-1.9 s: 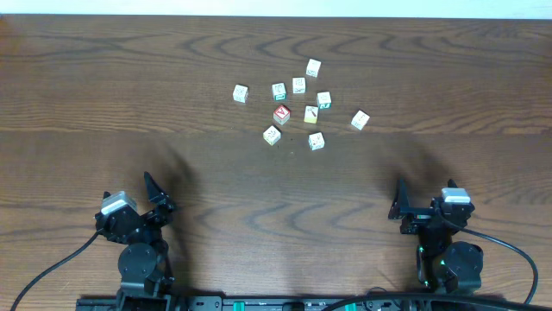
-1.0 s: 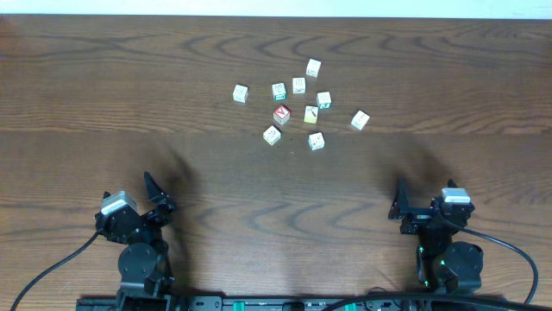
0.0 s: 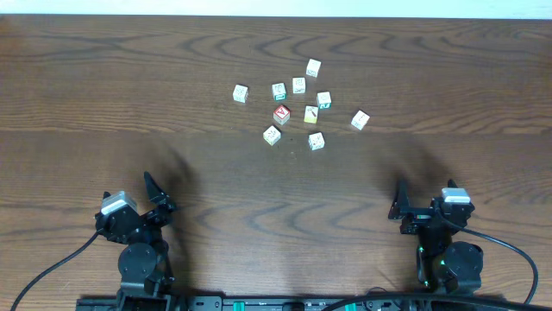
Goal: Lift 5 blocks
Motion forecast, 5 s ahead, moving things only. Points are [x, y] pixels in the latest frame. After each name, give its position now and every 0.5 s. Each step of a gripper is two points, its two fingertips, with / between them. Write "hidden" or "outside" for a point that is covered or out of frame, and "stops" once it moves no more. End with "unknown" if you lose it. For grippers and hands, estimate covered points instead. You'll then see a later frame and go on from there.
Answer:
robot's left gripper: [108, 183]/[148, 167] [108, 183]/[148, 167] [109, 183]/[148, 167] [109, 183]/[148, 167] [108, 182]/[148, 166] [136, 174]/[177, 169] [169, 124]/[209, 127] [205, 117]/[238, 122] [210, 90]/[239, 96] [205, 82]/[236, 88] [204, 74]/[235, 82]
robot's right gripper: [400, 180]/[447, 181] [391, 183]/[436, 179] [373, 193]/[416, 178] [367, 199]/[408, 181] [372, 178]/[414, 166] [357, 111]/[400, 99] [345, 99]/[387, 88] [353, 101]/[392, 102] [349, 93]/[386, 97] [347, 113]/[381, 123] [338, 118]/[368, 134]

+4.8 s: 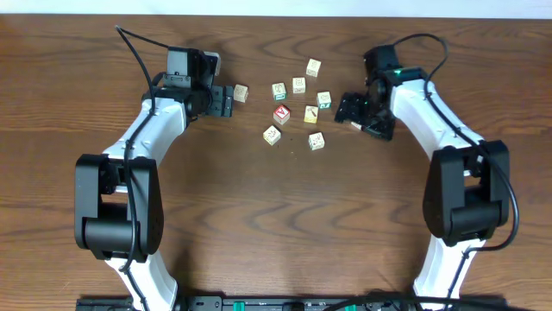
robot's left gripper: [205, 77]/[237, 85] [204, 67]/[235, 76] [220, 76]/[250, 86] [219, 73]/[249, 83] [225, 62]/[253, 74] [246, 77]/[263, 85] [244, 88]/[248, 89] [222, 70]/[232, 73] [248, 161]/[258, 164] [270, 186]/[280, 187] [278, 193]/[288, 192]
robot's right gripper: [339, 120]/[371, 134] [347, 114]/[370, 128] [357, 114]/[373, 123] [351, 121]/[362, 126] [352, 119]/[360, 123] [352, 120]/[360, 123] [348, 123]/[357, 125] [357, 106]/[368, 106] [334, 174]/[343, 174] [334, 194]/[343, 195] [335, 198]/[345, 199]

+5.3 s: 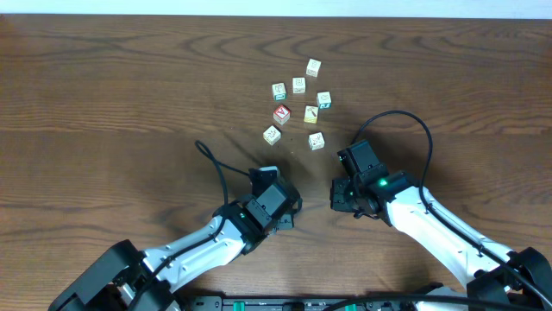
robot's left gripper: [288, 203]/[298, 202] [285, 204]/[307, 204] [282, 184]/[314, 188] [212, 146]/[245, 143] [228, 128]/[259, 130] [235, 96]/[267, 101] [253, 108]/[284, 115] [260, 112]/[288, 119] [265, 112]/[290, 121] [264, 124]/[291, 136] [268, 128]/[284, 134]
robot's right gripper: [336, 198]/[345, 199] [337, 199]/[346, 200] [337, 207]/[347, 208] [318, 207]/[327, 207] [302, 204]/[320, 204] [311, 217]/[339, 217] [331, 187]/[368, 190] [343, 121]/[380, 125] [332, 88]/[367, 91] [320, 88]/[353, 91] [316, 100]/[339, 100]

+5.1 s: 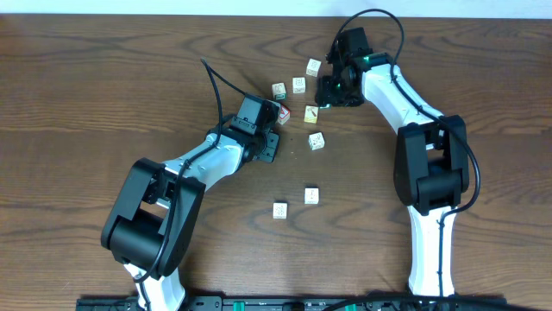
wooden block with teal side: [324, 100] [332, 105] hidden hidden hidden hidden hidden [331, 193] stops
robot's left gripper: [269, 128]/[283, 134] [267, 127]/[276, 131] [238, 142]/[249, 144] [251, 188]/[262, 190] [256, 191]/[267, 192] [256, 190]/[266, 192] [256, 191]/[266, 192] [267, 205]/[277, 207] [268, 210]/[279, 210] [270, 207]/[280, 208] [273, 210]/[283, 210]
robot's right gripper: [318, 99]/[338, 99] [328, 103]/[334, 104] [358, 101]/[367, 101] [340, 187]/[348, 187] [327, 198]/[335, 198] [318, 195]/[334, 195] [328, 202]/[354, 202] [339, 141]/[375, 140] [318, 123]/[350, 120] [305, 137]/[331, 132] [313, 141]/[330, 137]

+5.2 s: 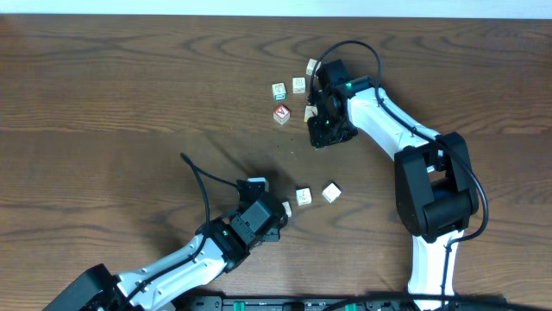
white wooden picture block: hidden [321, 140] [322, 142] hidden hidden hidden hidden hidden hidden [352, 185] [352, 185]
robot's left gripper: [273, 211]/[288, 212] [271, 211]/[296, 212] [264, 215]/[289, 216] [243, 209]/[271, 209] [257, 209]/[259, 209] [273, 206]/[274, 206] [276, 206]/[277, 206] [276, 206]/[277, 206] [276, 206]/[277, 206] [276, 205]/[278, 205] [279, 203]/[281, 203]
robot's right gripper: [314, 143]/[328, 140] [317, 142]/[325, 140] [319, 144]/[326, 142] [341, 135]/[349, 133] [368, 183]/[378, 183] [366, 200]/[374, 200] [357, 191]/[365, 191] [348, 185]/[357, 184] [345, 194]/[361, 193] [349, 177]/[365, 176] [367, 166]/[382, 166]

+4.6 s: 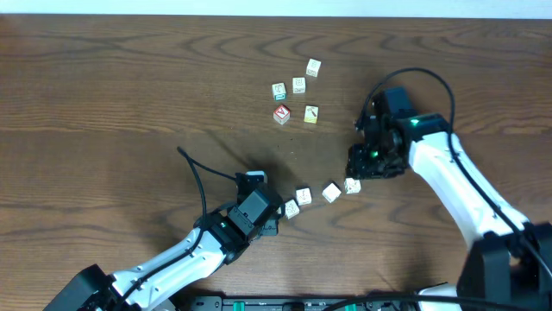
wooden block with teal side: [331, 193] [331, 193] [331, 193] [331, 193] [326, 194] [317, 196] stops
white wooden picture block: [352, 185] [352, 185] [351, 185] [348, 186] [341, 189] [331, 194] stops
robot's left gripper: [277, 204]/[279, 204] [280, 203]/[282, 203] [279, 204]/[281, 204] [279, 205]/[281, 205] [279, 205]/[281, 204] [279, 205]/[281, 204] [275, 205]/[276, 205] [263, 216]/[264, 215] [286, 234]/[288, 234] [298, 215]/[300, 215] [301, 213]/[302, 213]
robot's right gripper: [349, 170]/[366, 170] [374, 166]/[388, 166] [379, 184]/[382, 184] [367, 186]/[367, 186] [346, 191]/[346, 191] [340, 195]/[340, 195] stops

